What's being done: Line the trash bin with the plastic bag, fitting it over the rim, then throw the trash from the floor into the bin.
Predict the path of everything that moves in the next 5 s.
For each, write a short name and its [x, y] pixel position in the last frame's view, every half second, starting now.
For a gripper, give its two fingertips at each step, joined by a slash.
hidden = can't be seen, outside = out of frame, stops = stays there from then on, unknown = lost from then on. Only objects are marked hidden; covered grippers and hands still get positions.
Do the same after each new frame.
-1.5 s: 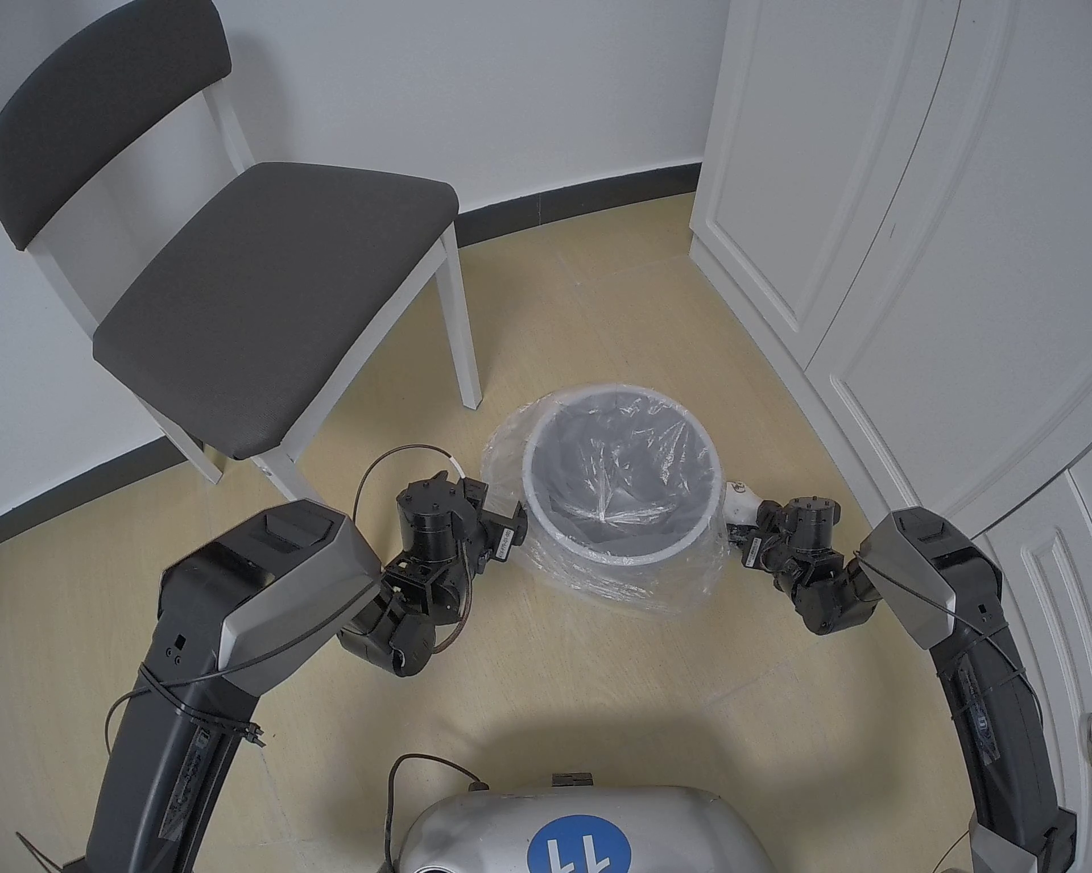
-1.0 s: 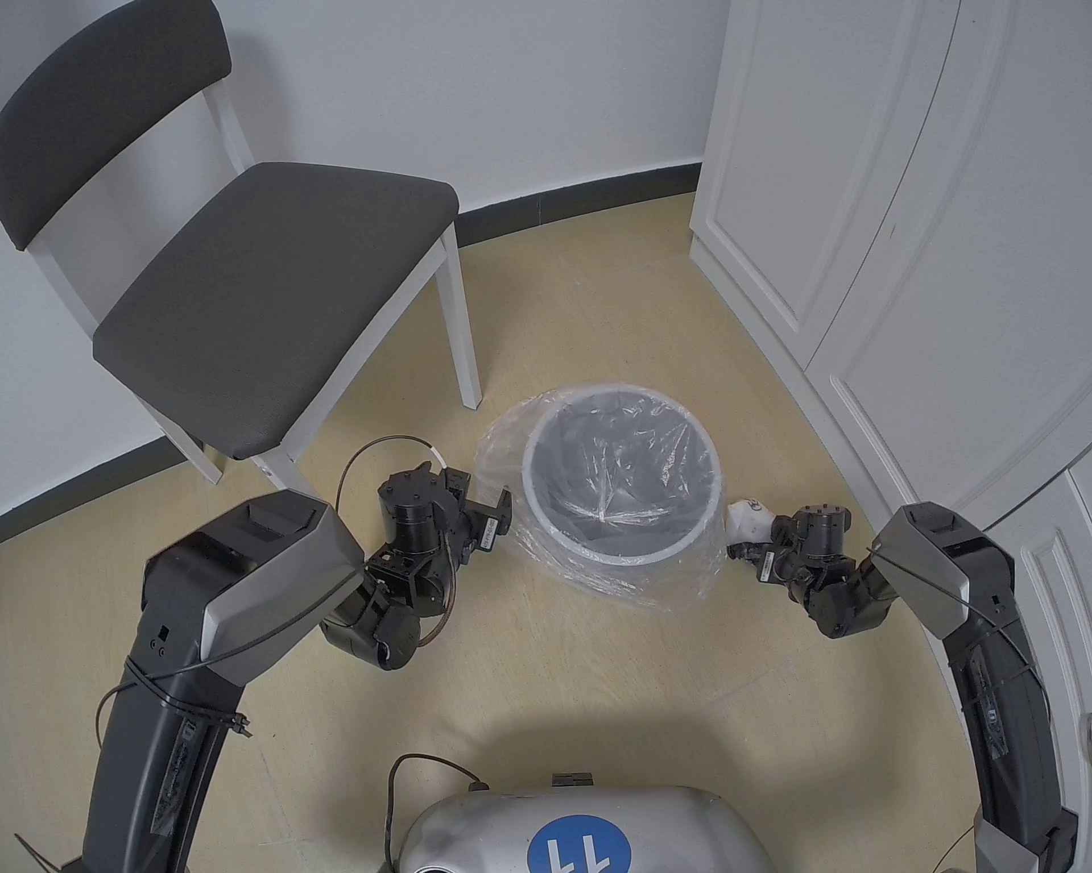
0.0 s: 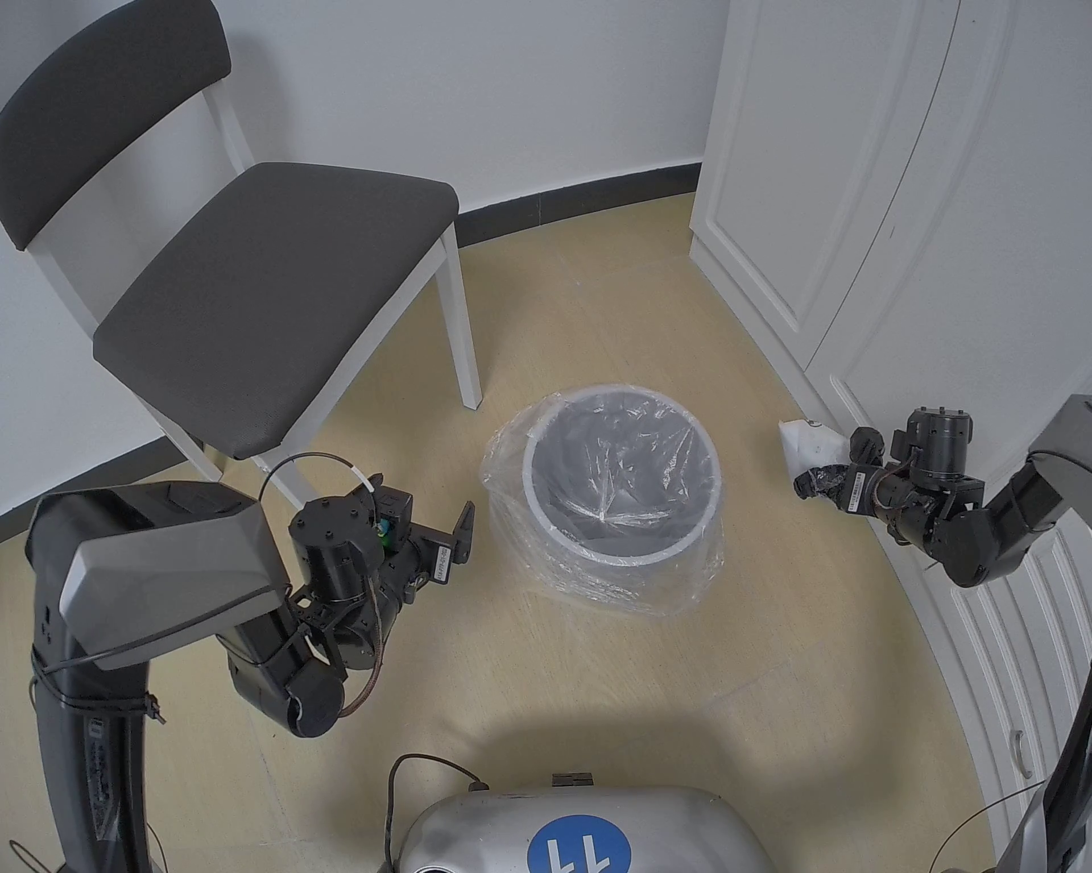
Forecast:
crumpled black plastic: [828, 483] [858, 450] [888, 417] [909, 355] [813, 327] [711, 350] [655, 397] [637, 434] [626, 467] [633, 493] [660, 469]
white plastic wrapper: [814, 454] [834, 444] [854, 435] [868, 394] [780, 370] [688, 395] [639, 438] [624, 468] [613, 493] [625, 510] [645, 493]
robot's left gripper: [381, 483]/[467, 509] [362, 428]/[467, 455] [316, 373]/[432, 400] [264, 331]/[381, 349] [237, 316]/[353, 328] [236, 318]/[351, 330] [236, 318]/[351, 331] [241, 325]/[355, 339] [242, 327]/[356, 342] [243, 333]/[357, 348] [245, 336]/[359, 352]
robot's right gripper: [858, 475]/[863, 476] [864, 499]/[869, 498] [897, 511]/[901, 506] [924, 372]/[926, 365] [841, 309]/[842, 303] [704, 346]/[702, 341] [668, 403]/[665, 398] [648, 443]/[646, 439] [641, 472]/[638, 468] [648, 497]/[646, 493] [673, 474]/[670, 470]

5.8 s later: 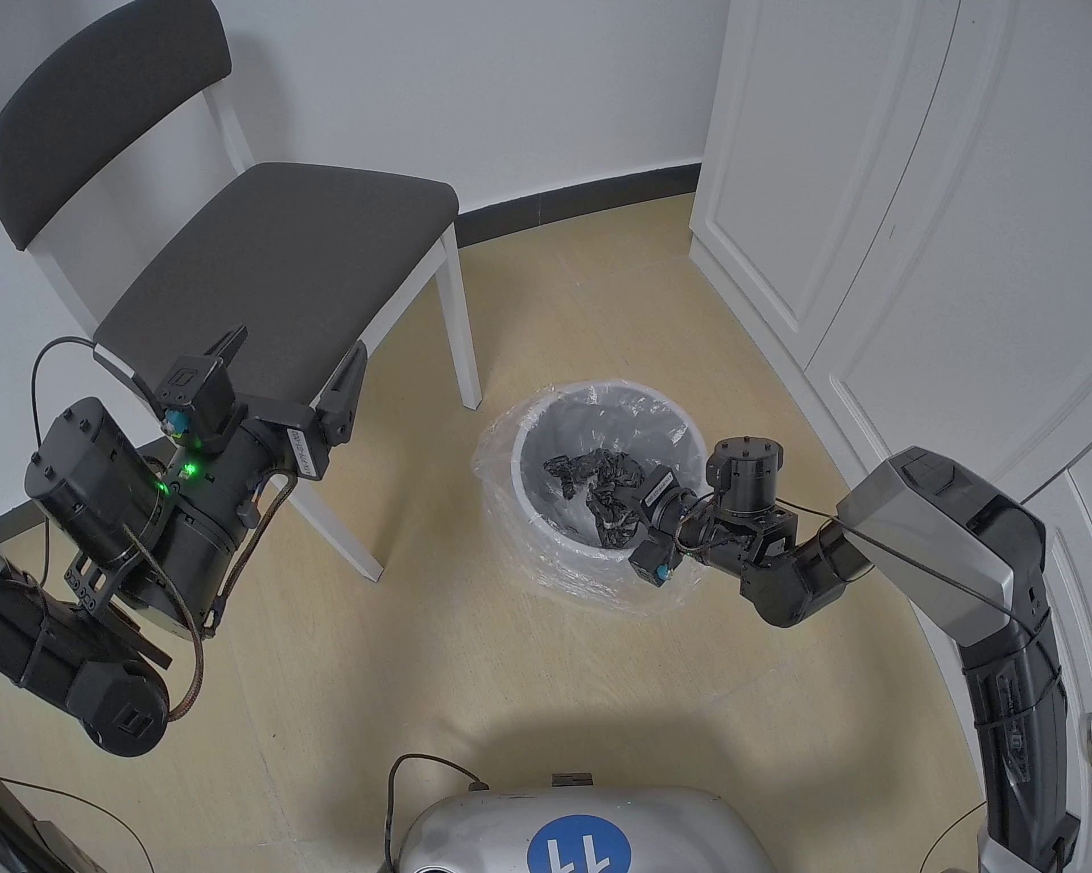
crumpled black plastic: [606, 489] [601, 483] [616, 471] [617, 457] [615, 450] [602, 463] stops
white plastic wrapper: [601, 508] [597, 501] [604, 496] [603, 486] [605, 483] [612, 503] stops
robot's left gripper: [245, 336]/[359, 352] [248, 339]/[361, 356] [251, 342]/[364, 360] [254, 345]/[367, 364] [251, 344]/[365, 362] [252, 344]/[365, 362] [255, 349]/[368, 368] [287, 379]/[400, 407] [312, 413]/[422, 447] [349, 459]/[458, 503] [360, 470]/[470, 503]
robot's right gripper: [616, 497]/[614, 493] [617, 498]/[614, 494] [630, 478]/[628, 473] [639, 458]/[637, 453] [629, 456]/[627, 452] [639, 481]/[609, 425] [640, 476]/[612, 416] [668, 470]/[663, 397] [692, 504]/[751, 435] [762, 483]/[847, 453] [787, 461]/[874, 453]

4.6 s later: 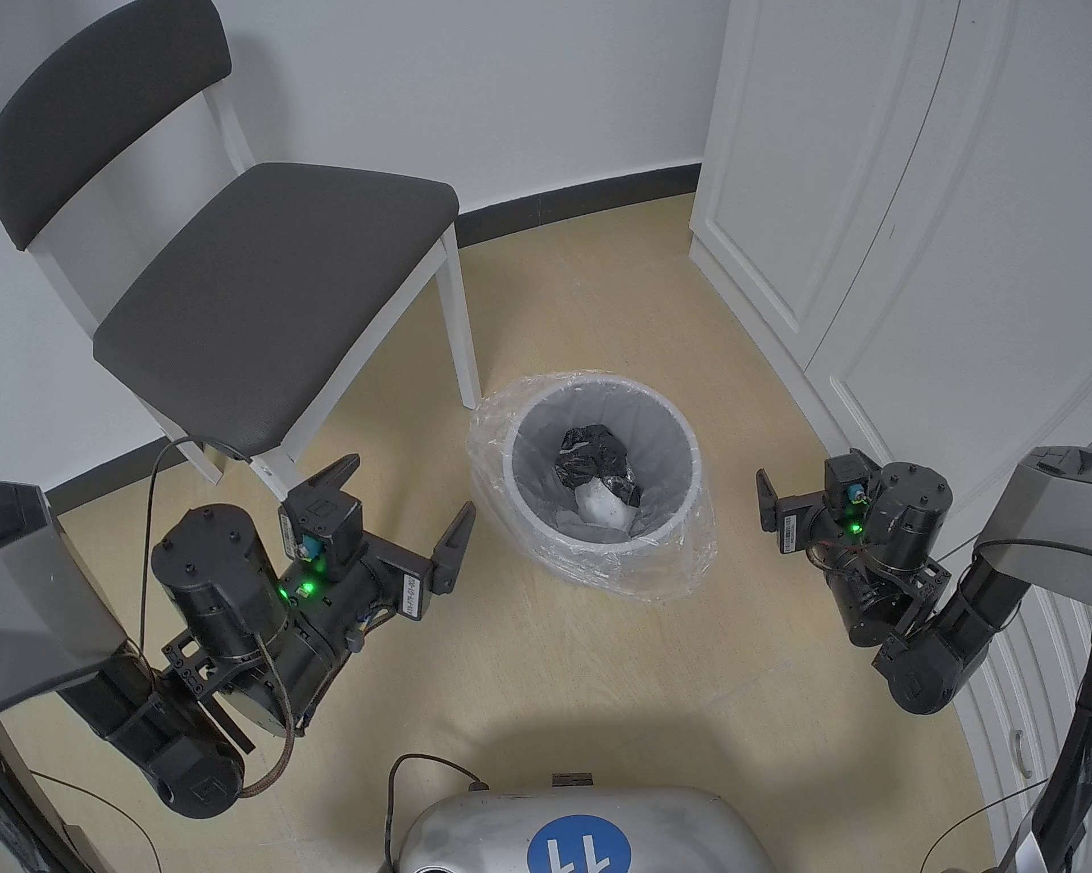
robot's left gripper: [358, 466]/[467, 511] [345, 462]/[457, 493] [217, 459]/[331, 479] [83, 453]/[182, 447] [6, 442]/[94, 423] outside/[25, 445] outside outside outside outside outside/[14, 684]
robot's right gripper: [765, 473]/[851, 454] [801, 458]/[887, 452] [905, 470]/[984, 468] [989, 498]/[1059, 493] [1078, 562]/outside outside outside outside stops

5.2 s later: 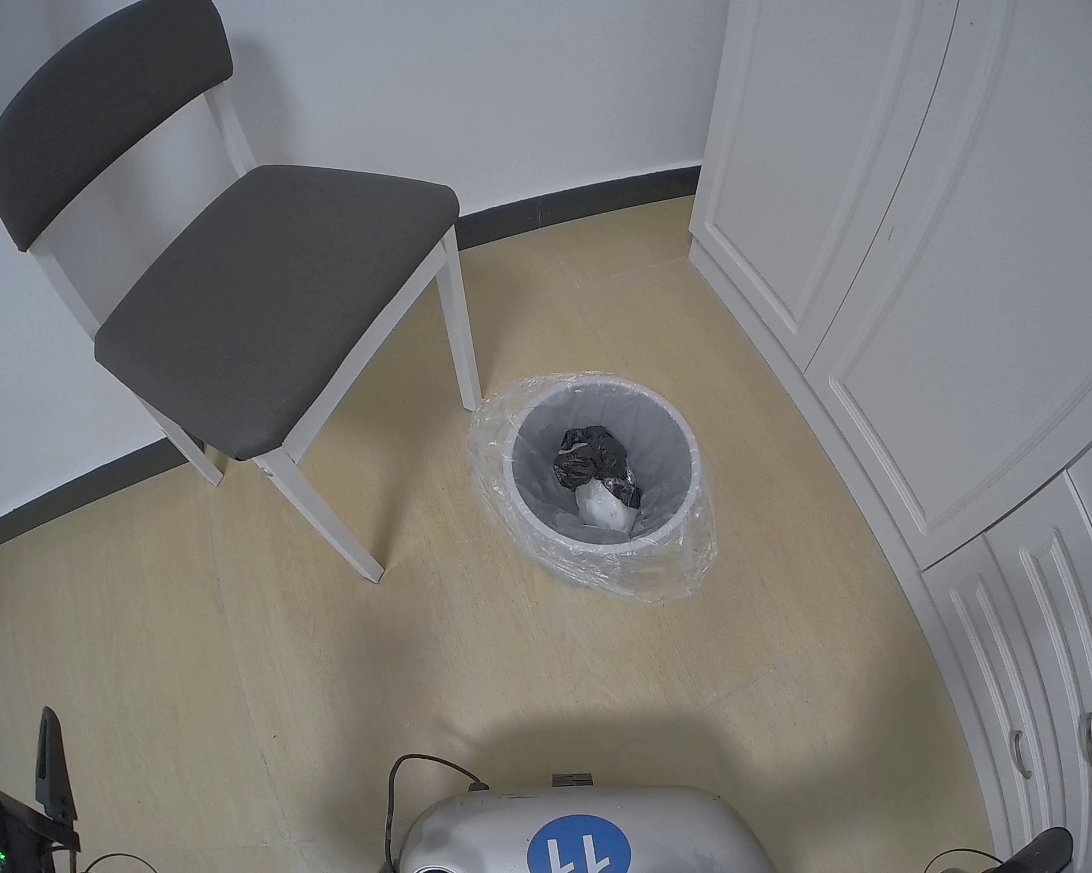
robot's left gripper: outside/[51, 711] [32, 722]/[105, 753] [47, 731]/[124, 770] stops
robot's right gripper: outside outside outside [1066, 696]/outside [1054, 706]/outside [1048, 711]/outside [1039, 720]/outside [1044, 715]/outside [1033, 725]/[1088, 694] [1017, 742]/[1075, 704] [1017, 742]/[1075, 704]

